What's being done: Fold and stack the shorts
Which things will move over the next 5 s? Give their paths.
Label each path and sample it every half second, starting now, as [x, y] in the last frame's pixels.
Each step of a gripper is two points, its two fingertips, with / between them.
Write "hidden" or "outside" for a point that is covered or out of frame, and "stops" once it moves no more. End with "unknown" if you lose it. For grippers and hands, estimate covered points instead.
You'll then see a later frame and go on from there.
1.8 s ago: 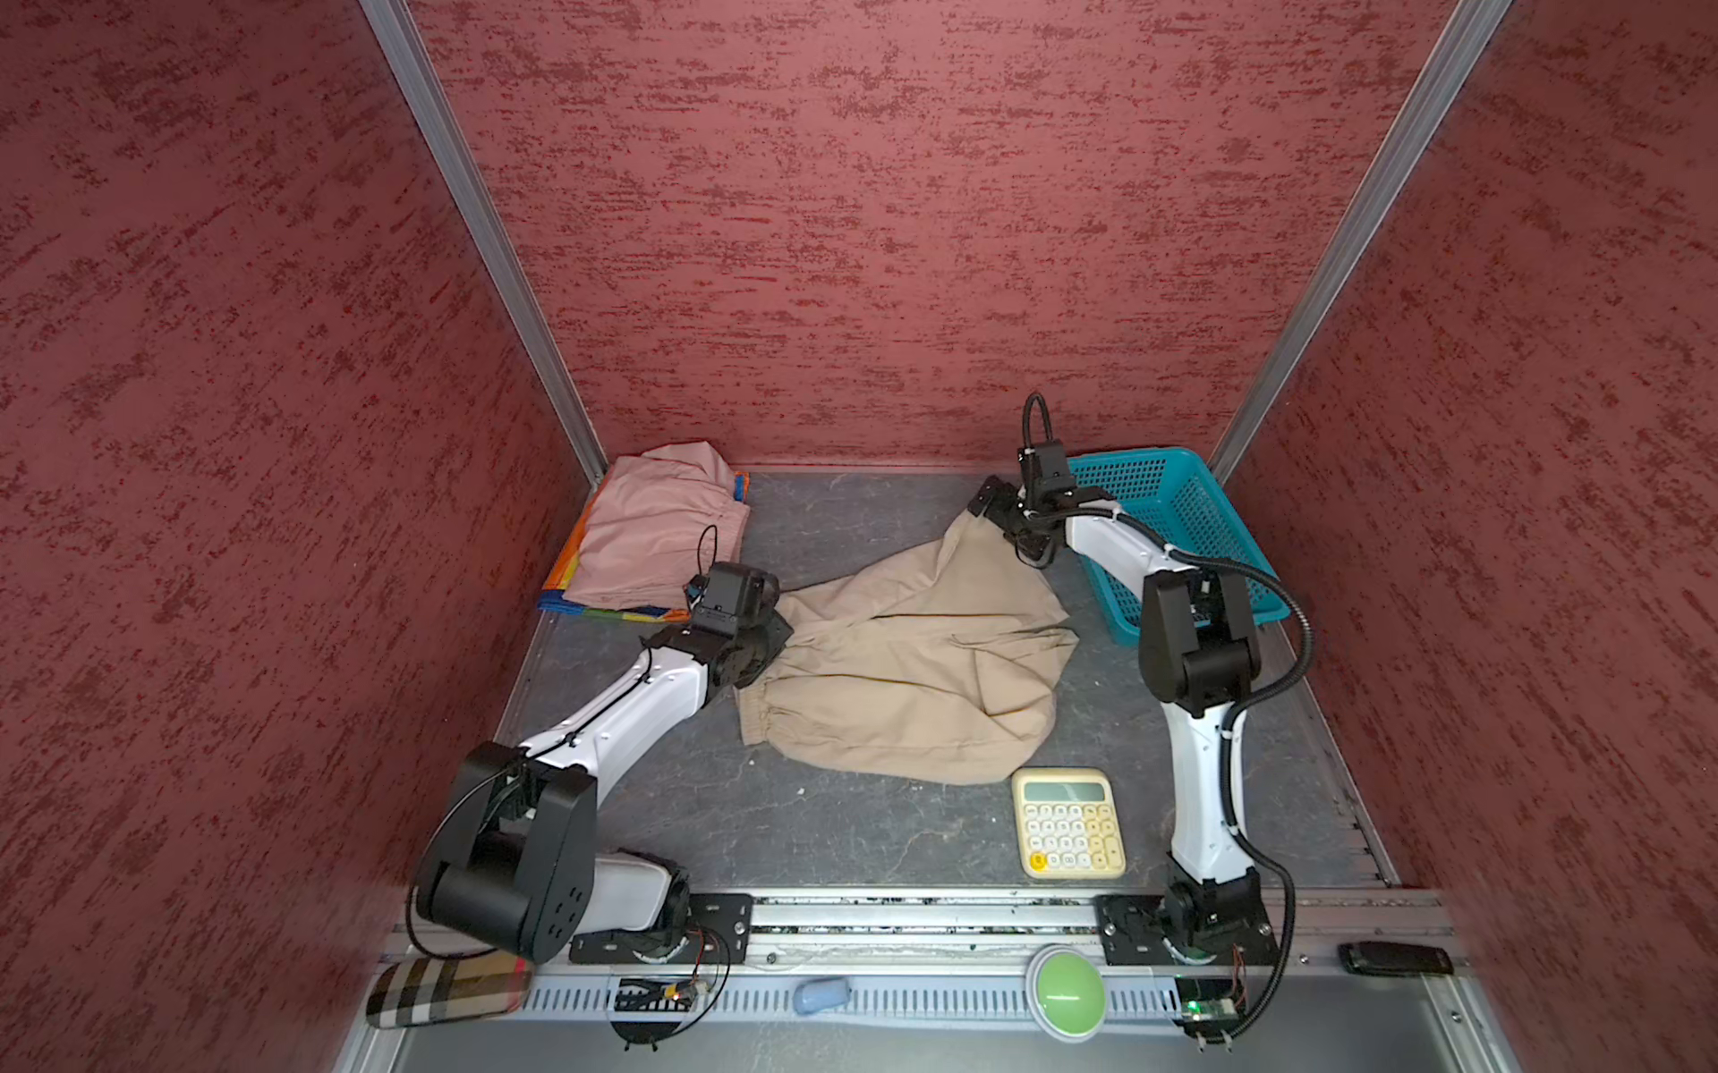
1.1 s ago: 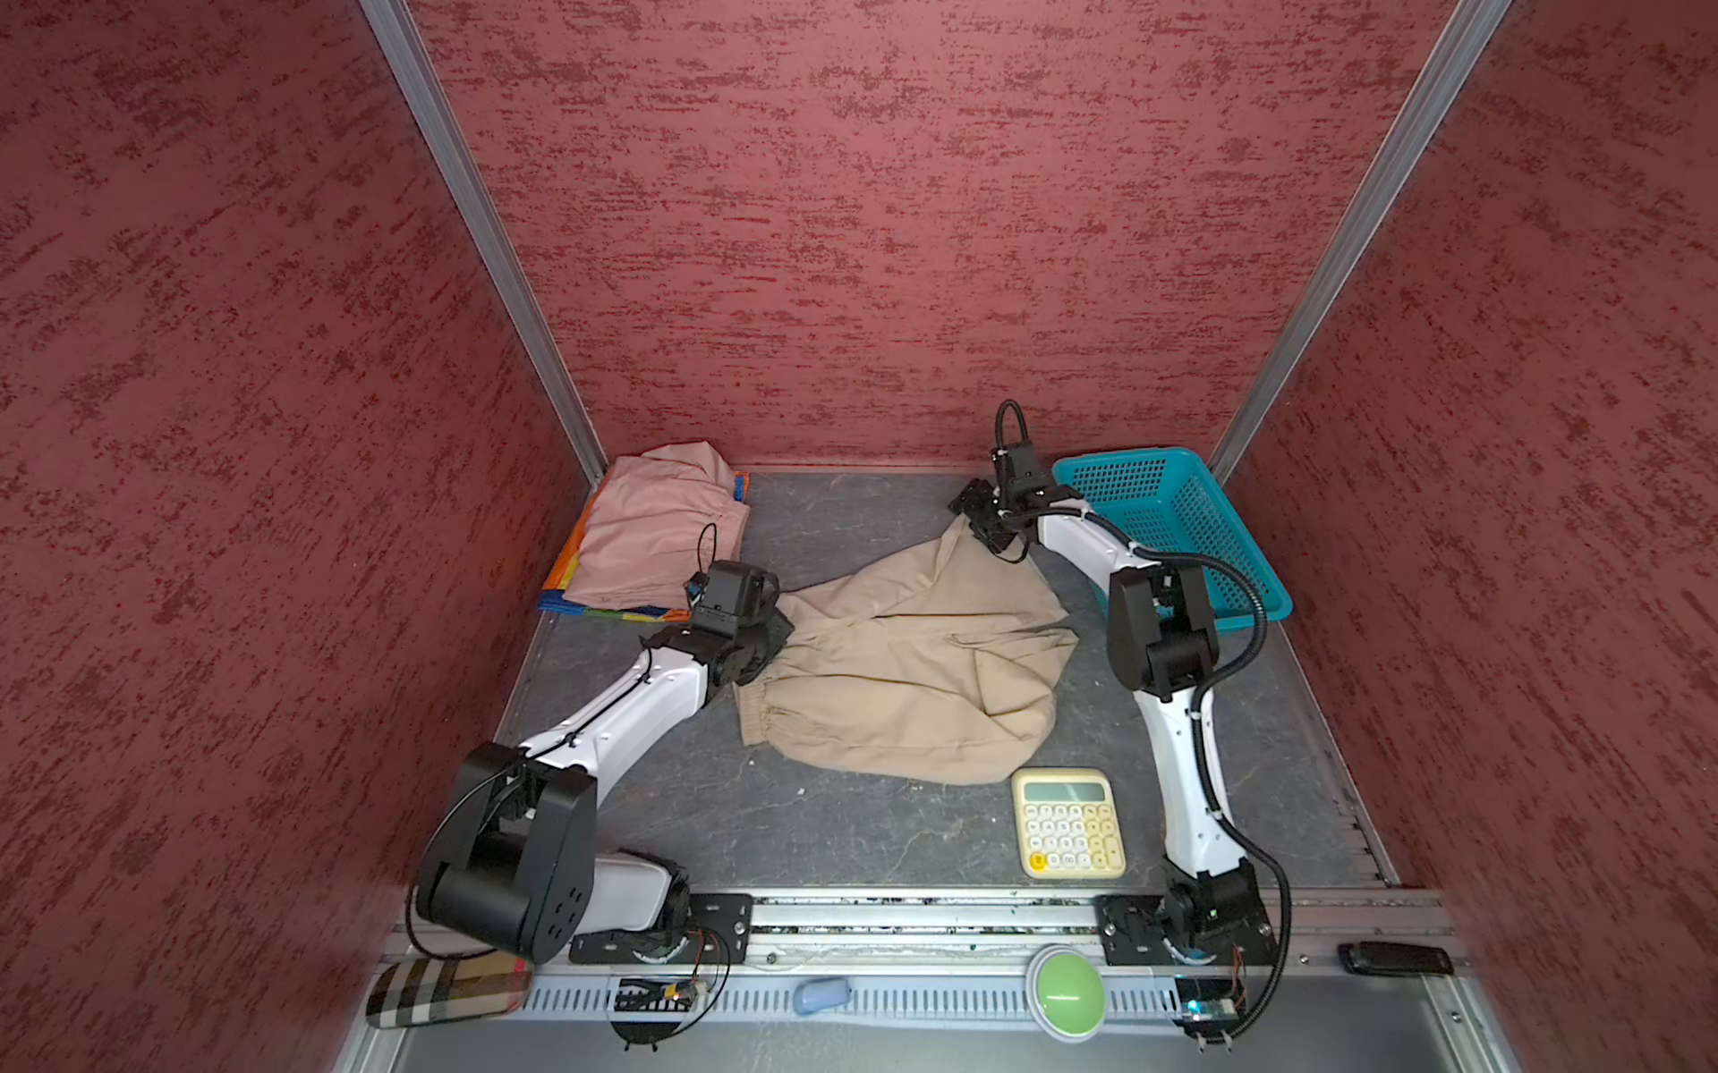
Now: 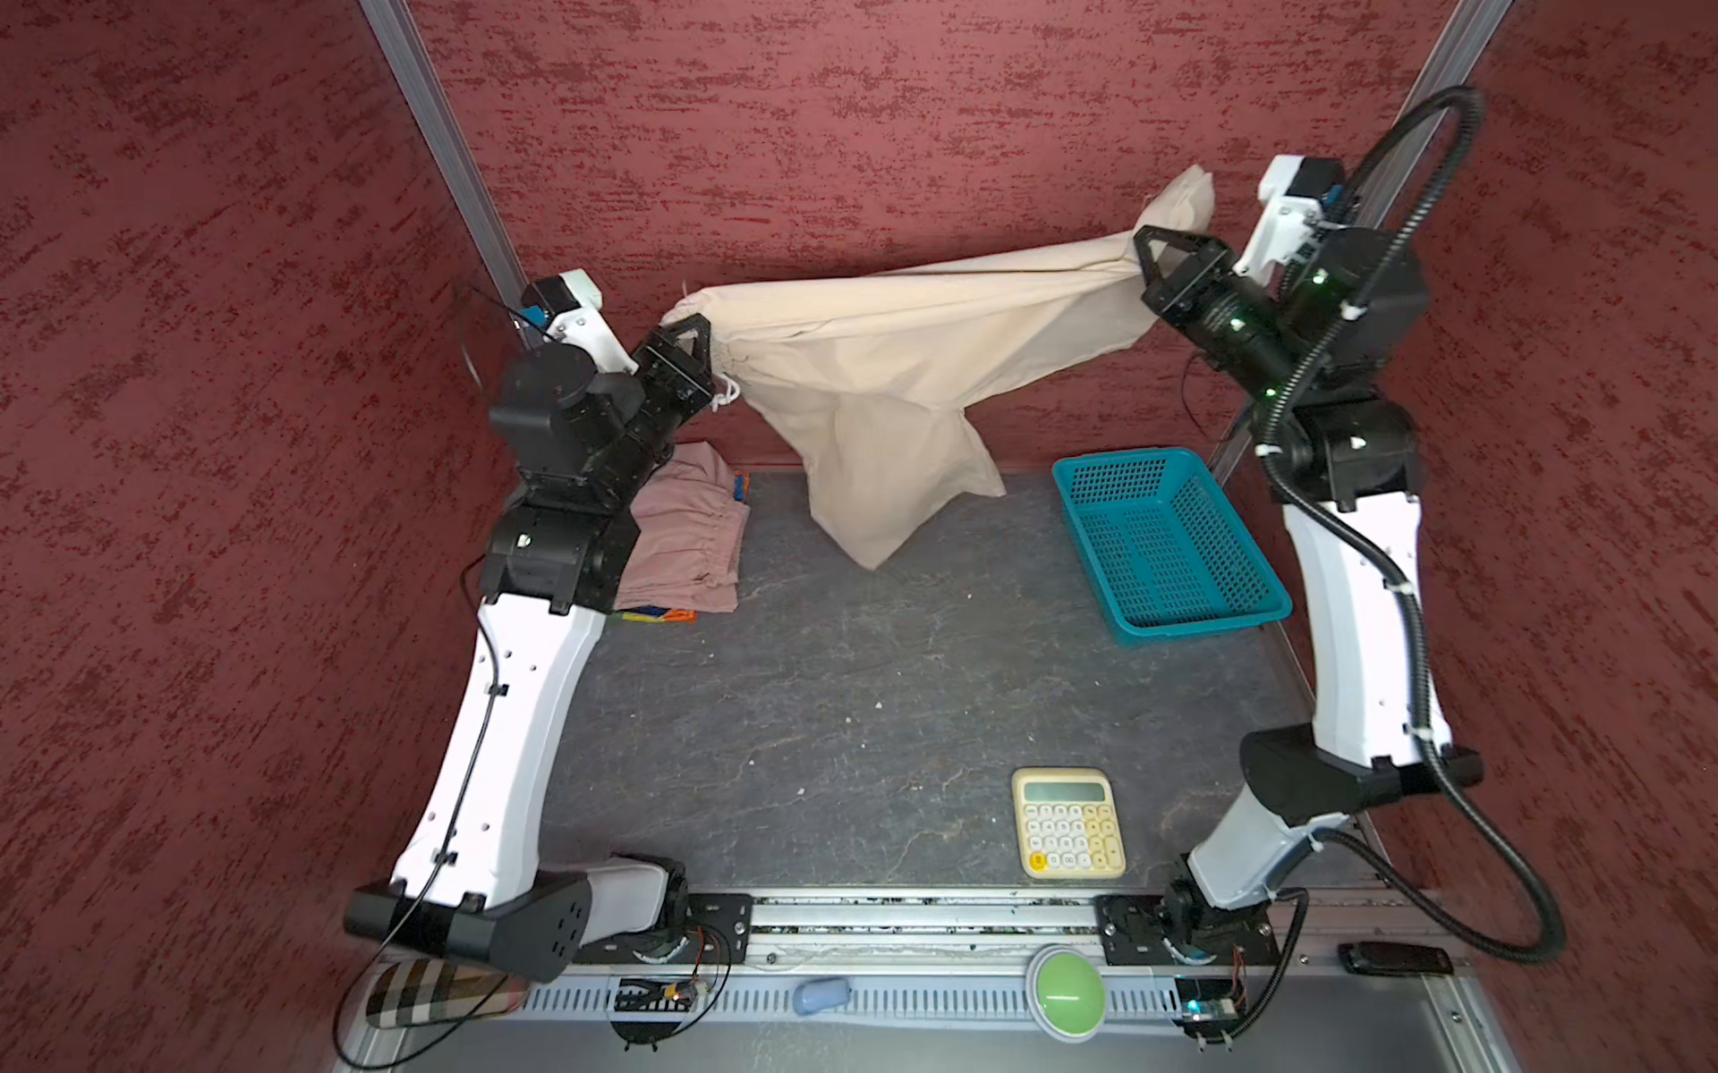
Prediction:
beige shorts: [918, 362] [936, 429] [909, 561] [904, 614] [906, 643] [906, 644] [904, 628] [902, 614] stops
robot's left gripper: [699, 324]/[701, 322] [688, 324]/[691, 322] [766, 455]/[768, 453] [767, 474]/[769, 472] [756, 591]/[757, 589] [757, 644]/[758, 642] [750, 538]/[751, 536] [747, 589]/[749, 587] [741, 594]/[752, 581] [700, 578]/[744, 539] [812, 569]/[852, 534]
robot's right gripper: [1148, 234]/[1149, 235] [1218, 211]/[1219, 212] [1046, 400]/[1047, 400] [1034, 416]/[1035, 416] [1019, 632]/[1019, 632] [1007, 688]/[1008, 689] [1013, 585]/[1014, 585] [985, 697]/[998, 702] [998, 696]/[1025, 708] [998, 666]/[1050, 694] [1017, 693]/[1018, 694]

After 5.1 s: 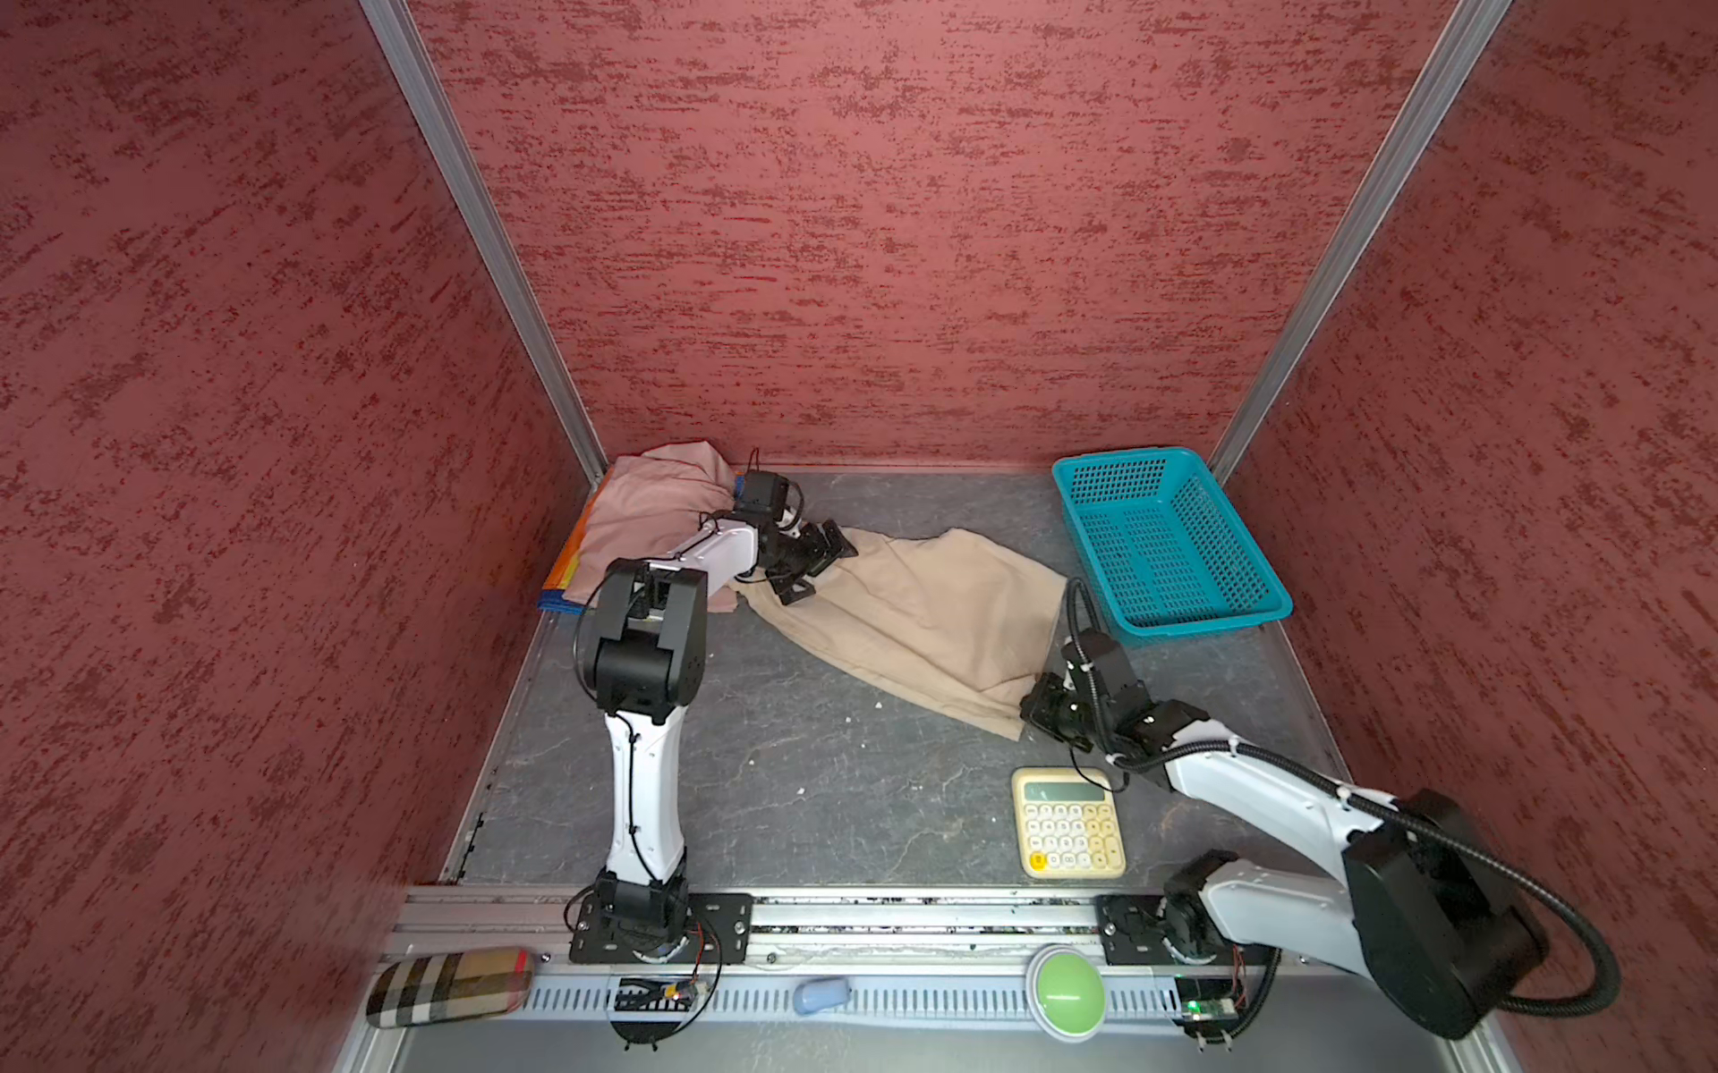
beige shorts: [913, 614] [916, 624] [941, 655] [934, 657] [936, 657] [924, 656] [891, 651] [857, 647] stops
robot's left gripper: [815, 587]/[855, 552] [801, 596]/[838, 559] [820, 662]/[860, 620] [736, 636]/[787, 602] [736, 650]/[778, 627] [765, 642]/[767, 641] [739, 640]/[741, 639] [710, 585]/[712, 584] [708, 602]/[711, 601] [646, 639]/[702, 604] [665, 657]/[692, 621]
robot's right gripper: [1022, 703]/[1023, 704] [999, 671]/[1052, 698] [969, 649]/[1016, 676] [997, 652]/[1045, 672] [1017, 642]/[1066, 662] [1027, 656]/[1075, 681] [993, 652]/[1041, 674] [970, 620]/[1017, 640] [965, 625]/[1013, 645] [953, 639]/[1001, 658] [947, 640]/[993, 658]

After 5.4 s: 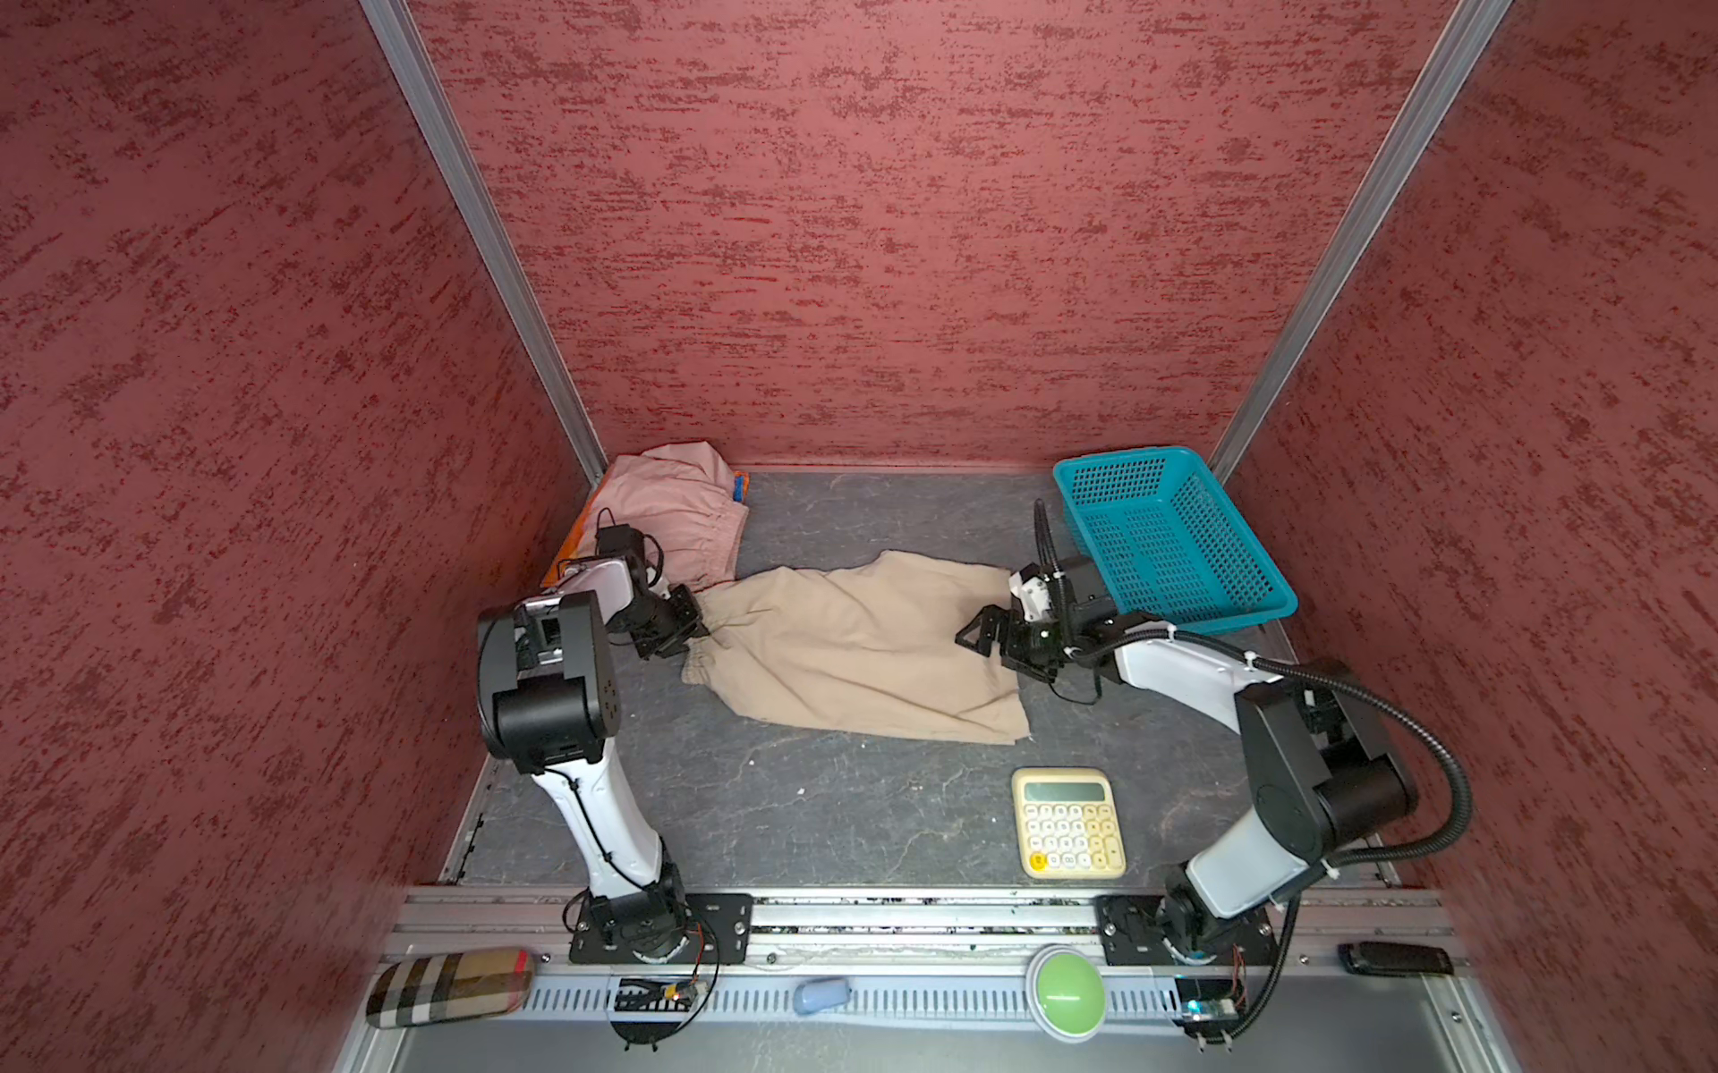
beige shorts: [862, 649] [873, 649] [881, 650] [895, 661] [916, 674] [919, 681] [921, 682] [923, 672] [926, 665] [925, 664] [905, 651]
robot's left gripper: [695, 646]/[709, 636] [707, 643]/[711, 641] [724, 591]/[729, 591] [788, 564]/[794, 567] [893, 594]/[898, 596] [918, 625]/[935, 630] [868, 547]/[923, 522] [830, 647]/[879, 615] [827, 635]/[873, 615] [844, 607]/[867, 601] [839, 597]/[841, 597]
robot's right gripper: [956, 640]/[1000, 660] [962, 635]/[1005, 656] [972, 636]/[1018, 656] [953, 642]/[998, 660] [940, 639]/[981, 660] [953, 664]/[995, 685] [974, 662]/[1025, 677] [972, 677]/[1032, 680] stops

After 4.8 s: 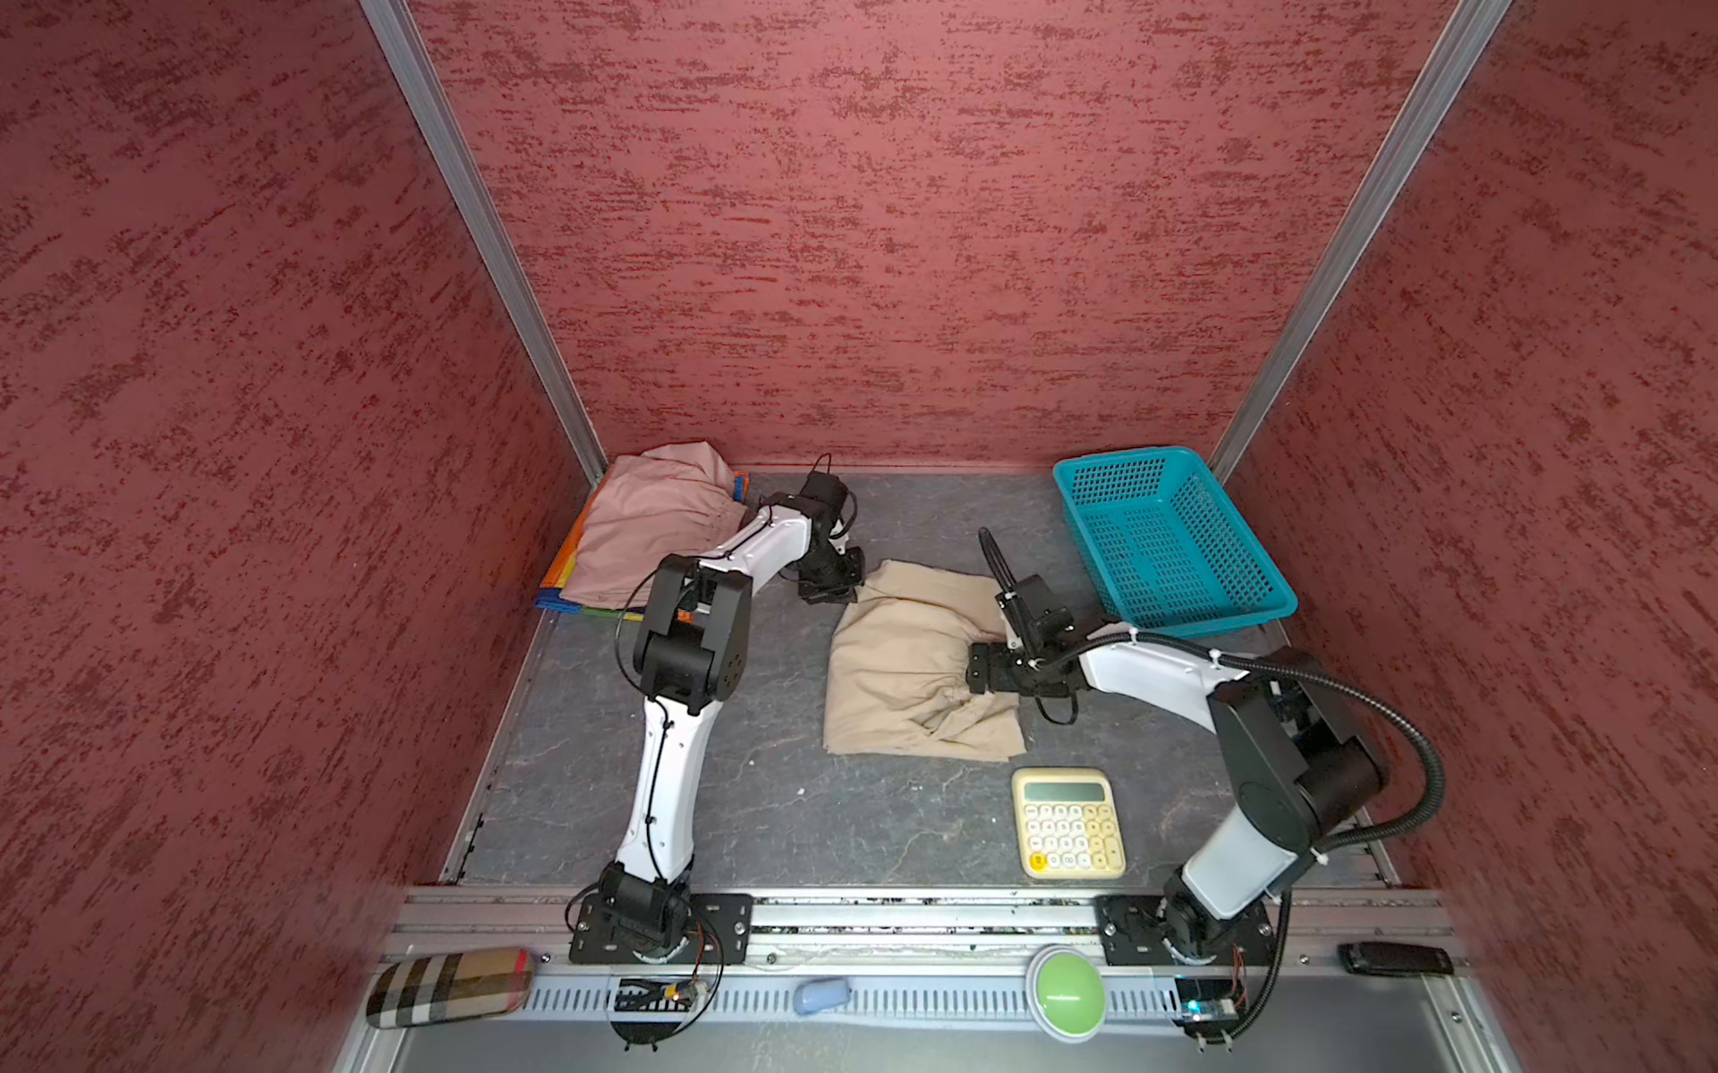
beige shorts: [923, 663] [883, 638] [875, 633] [875, 633] [827, 604] [768, 568] [710, 530] [673, 522] stops
robot's left gripper: [853, 600]/[855, 600] [801, 587]/[802, 587] [782, 578]/[829, 550] [779, 645]/[812, 627] [788, 591]/[790, 591] [723, 506]/[726, 506] [670, 458]/[673, 458] [616, 456]/[618, 455] [560, 497]/[621, 475] [608, 533]/[675, 515] [633, 630]/[697, 611]
robot's right gripper: [969, 678]/[1027, 681] [964, 671]/[1021, 675] [959, 673]/[1016, 677] [957, 669]/[1012, 675] [964, 658]/[1019, 665] [959, 639]/[1014, 646] [954, 639]/[1009, 646] [946, 630]/[1001, 637] [967, 610]/[1023, 618] [1147, 601]/[1219, 625] [1157, 640]/[1227, 664]

